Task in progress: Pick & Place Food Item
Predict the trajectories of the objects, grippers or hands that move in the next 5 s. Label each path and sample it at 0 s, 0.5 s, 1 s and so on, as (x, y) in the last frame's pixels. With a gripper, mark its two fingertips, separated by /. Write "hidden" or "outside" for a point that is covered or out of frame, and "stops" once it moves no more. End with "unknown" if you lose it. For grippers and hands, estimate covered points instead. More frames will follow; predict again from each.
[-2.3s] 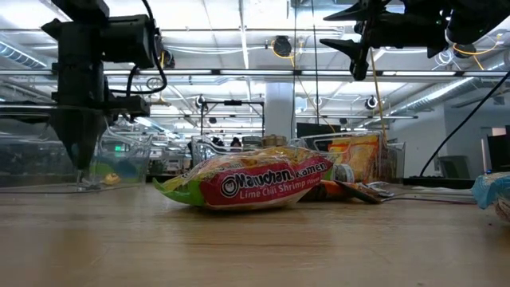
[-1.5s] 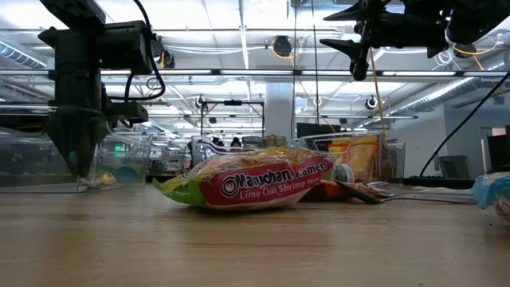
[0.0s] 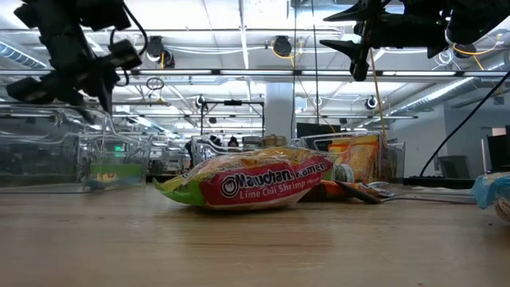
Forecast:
metal spoon: (416, 189) (416, 189) (416, 189) (416, 189) (416, 189) (416, 189) (416, 189) (416, 189) (416, 189) (416, 190) (386, 130)
robot's left gripper: (96, 127)/(112, 120) (193, 7)/outside outside outside outside (244, 6)/outside stops
robot's right gripper: (322, 21)/(320, 40) (323, 20)/(320, 39) (318, 18)/(317, 38) outside/(314, 7) outside (404, 71)/(406, 78) (401, 150)/(406, 150) (392, 173)/(397, 174) (400, 187)/(405, 187) (402, 194)/(404, 194) (369, 143)/(370, 144)

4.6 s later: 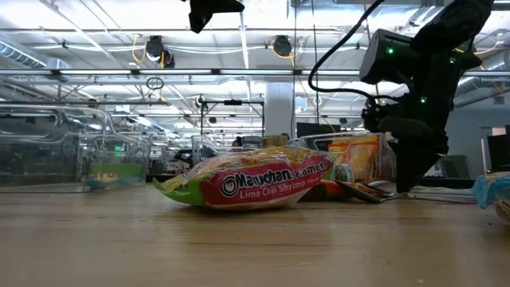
metal spoon: (416, 190) (374, 107) (333, 16) hidden hidden hidden hidden hidden hidden hidden hidden
robot's left gripper: (245, 9)/outside (245, 9)/outside outside outside outside outside outside outside outside outside (304, 1)/outside
robot's right gripper: (402, 194)/(403, 194) (345, 99)/(345, 99) outside outside outside outside outside outside outside outside outside

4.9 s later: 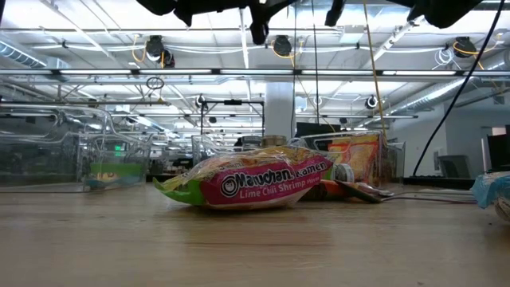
metal spoon: hidden hidden (296, 2) (291, 4) (252, 9) (168, 12) (114, 30) (99, 67) (76, 112) (84, 139) (100, 152)
robot's left gripper: outside (303, 9)/outside outside outside (266, 9)/(267, 5) (184, 15)/(186, 12) (106, 41)/(110, 38) (96, 75)/(101, 73) (73, 120)/(79, 119) (83, 148)/(89, 147) (97, 157)/(102, 156)

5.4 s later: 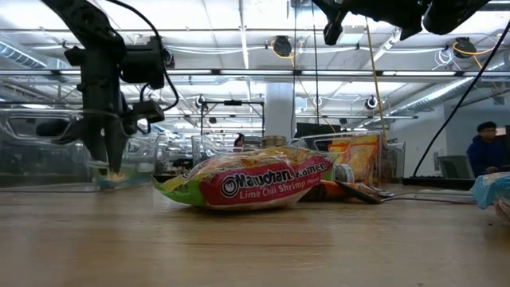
metal spoon: (116, 167) (116, 172) (116, 179) stops
robot's left gripper: (109, 173)/(115, 172) (105, 178)/(110, 177) (100, 179)/(115, 177) (104, 171)/(124, 166) (126, 121)/(143, 115) (186, 73)/(196, 62) (193, 67)/(203, 54) (194, 65)/(203, 52) (203, 49)/(209, 35) (216, 18)/outside (232, 45)/(234, 19)

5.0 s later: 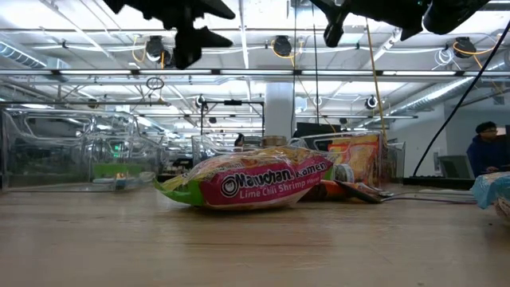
metal fork: (422, 194) (422, 194) (422, 194) (422, 194) (422, 194) (422, 194) (423, 194) (424, 194) (370, 88) (309, 13) (288, 11)
robot's left gripper: (232, 45)/(234, 19) (241, 50)/(242, 19) (241, 55)/(243, 27) (241, 61)/(244, 35) (241, 61)/(244, 34) (241, 61)/(244, 35) (241, 62)/(244, 35) (241, 62)/(244, 35) (241, 61)/(244, 35) (262, 18)/outside (262, 32)/(269, 8)
robot's right gripper: outside outside outside outside (364, 59)/(364, 85) (405, 160)/(411, 169) (418, 195)/(422, 198) (424, 201)/(425, 201) (325, 50)/(325, 51) (303, 12)/(303, 12) (271, 9)/(271, 9)

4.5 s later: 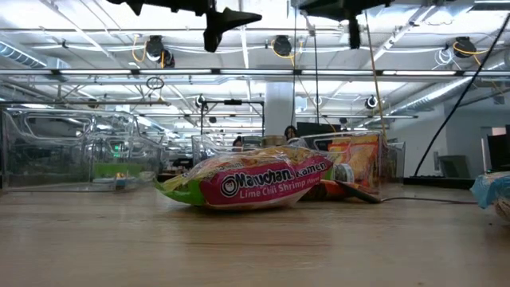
metal fork: (305, 14) (287, 11) (269, 8) (266, 12) hidden hidden hidden hidden hidden hidden hidden
robot's left gripper: (262, 17)/outside (262, 32)/(269, 9) (270, 31)/(278, 9) (274, 19)/(275, 16) outside outside outside outside outside outside outside
robot's right gripper: (299, 12)/(299, 12) (270, 8)/(270, 8) (266, 0)/(266, 0) (266, 1)/(267, 2) outside outside outside outside outside outside outside

